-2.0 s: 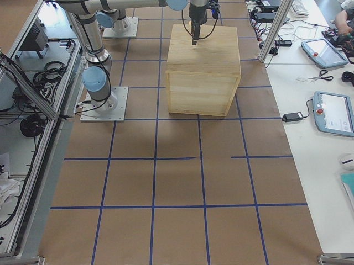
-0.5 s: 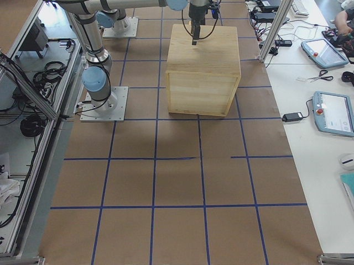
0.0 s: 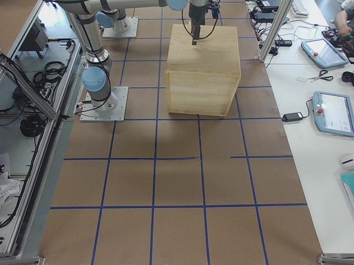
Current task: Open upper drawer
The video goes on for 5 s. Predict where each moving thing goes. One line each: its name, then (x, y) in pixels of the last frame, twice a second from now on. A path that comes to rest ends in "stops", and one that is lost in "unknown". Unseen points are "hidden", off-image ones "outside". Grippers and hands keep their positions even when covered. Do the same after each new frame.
wooden upper drawer: hidden hidden hidden (205, 33) (205, 29) (205, 27) stops

